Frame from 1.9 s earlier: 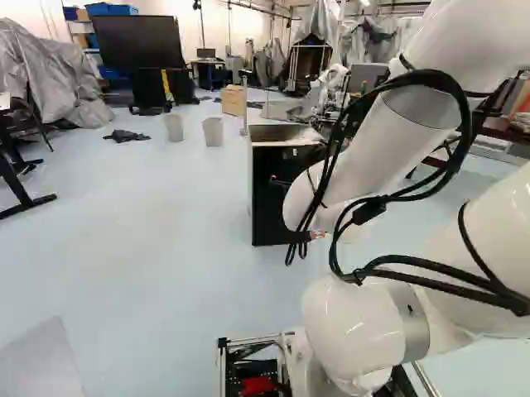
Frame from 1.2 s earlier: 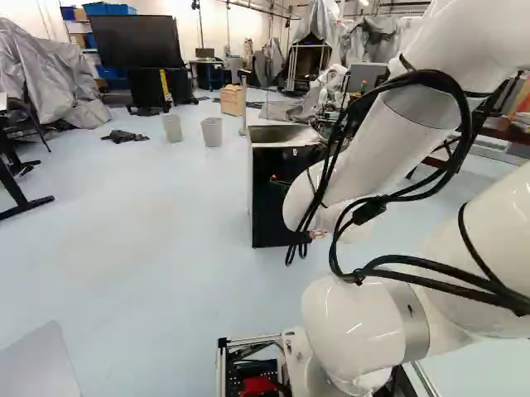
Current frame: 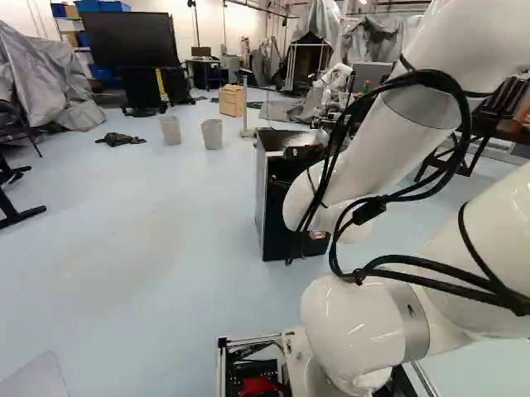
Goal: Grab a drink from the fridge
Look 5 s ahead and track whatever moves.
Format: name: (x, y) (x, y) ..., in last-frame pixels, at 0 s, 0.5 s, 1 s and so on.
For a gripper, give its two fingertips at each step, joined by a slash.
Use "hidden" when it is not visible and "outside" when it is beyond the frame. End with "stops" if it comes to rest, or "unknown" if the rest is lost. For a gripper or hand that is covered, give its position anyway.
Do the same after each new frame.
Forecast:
black mini fridge door: (301, 207) (308, 211) (313, 214) (319, 215) stops
robot gripper: (273, 178)/(330, 175) (273, 178)/(330, 175) (273, 178)/(330, 175) (273, 177)/(329, 175) (271, 174)/(325, 174) (270, 171)/(321, 172) (273, 165)/(318, 172) (277, 159)/(315, 172) (280, 162)/(311, 177) (284, 164)/(307, 182) (288, 167)/(303, 187)

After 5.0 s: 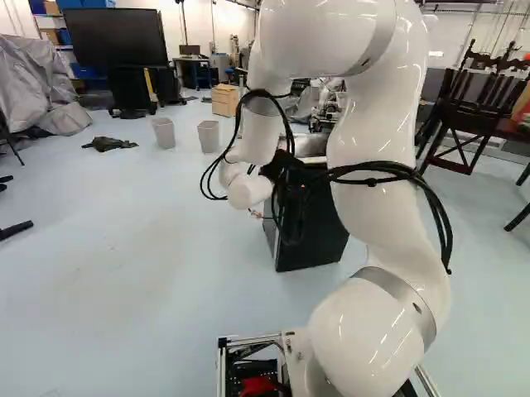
robot gripper: (288, 167)/(303, 187) (289, 165)/(304, 185) (291, 164)/(306, 184) (293, 163)/(308, 183) (296, 163)/(311, 183) (298, 163)/(313, 185) (300, 164)/(314, 186) (302, 168)/(316, 189) (303, 172)/(316, 193) (296, 174)/(311, 194) (288, 168)/(303, 188)

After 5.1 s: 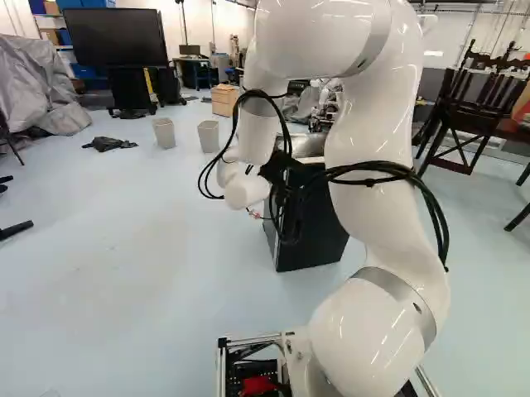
black mini fridge door: (319, 215) (319, 215) (319, 215) (319, 215) (319, 215) (322, 221) (328, 228) (331, 232) (333, 234) (335, 236) (348, 242)
robot gripper: (287, 167)/(301, 187) (290, 164)/(305, 184) (296, 163)/(310, 183) (298, 163)/(312, 184) (301, 164)/(315, 185) (306, 166)/(320, 189) (314, 171)/(328, 194) (324, 176)/(338, 200) (336, 184)/(351, 209) (351, 193)/(366, 220) (369, 203)/(384, 233)

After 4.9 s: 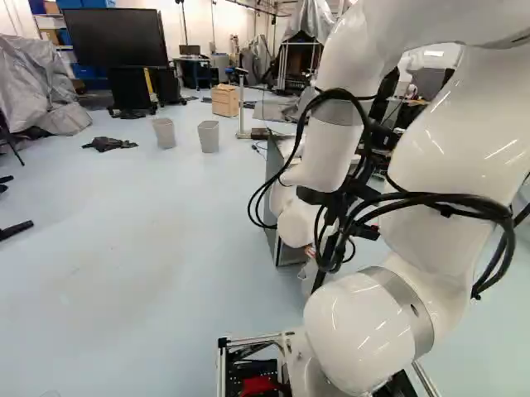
black mini fridge door: (345, 241) (358, 244) (369, 246) (379, 246) (389, 246) (397, 246) (404, 244) (408, 243) stops
green drink bottle: hidden hidden hidden hidden (373, 247) (378, 248) (386, 248) (391, 248) stops
robot gripper: (364, 201)/(379, 230) (383, 209)/(398, 240) (402, 212)/(418, 245) (417, 214)/(434, 248) (433, 216)/(450, 250) (446, 217)/(464, 252) (455, 217)/(473, 252) (456, 215)/(475, 250) (445, 207)/(466, 240) (421, 194)/(450, 223) (384, 186)/(430, 205)

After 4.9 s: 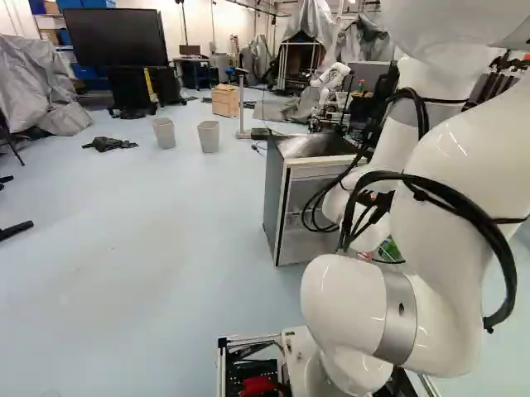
robot gripper: (388, 186)/(432, 207) (363, 183)/(416, 195) (342, 185)/(401, 188) (328, 185)/(387, 183) (341, 177)/(397, 182) (365, 177)/(411, 193) (380, 179)/(417, 200) (392, 181)/(421, 205) (402, 181)/(424, 207) (406, 180)/(428, 205) (409, 179)/(430, 205)

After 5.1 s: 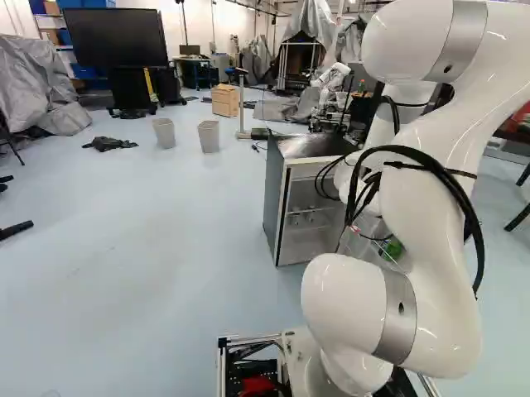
robot gripper: (409, 179)/(431, 205) (412, 180)/(434, 206) (416, 180)/(437, 206) (417, 181)/(438, 207) (419, 182)/(439, 206) (422, 185)/(438, 205) (424, 188)/(436, 202) (425, 189)/(435, 201) (424, 189)/(434, 201) (422, 190)/(431, 203) (419, 192)/(429, 204)

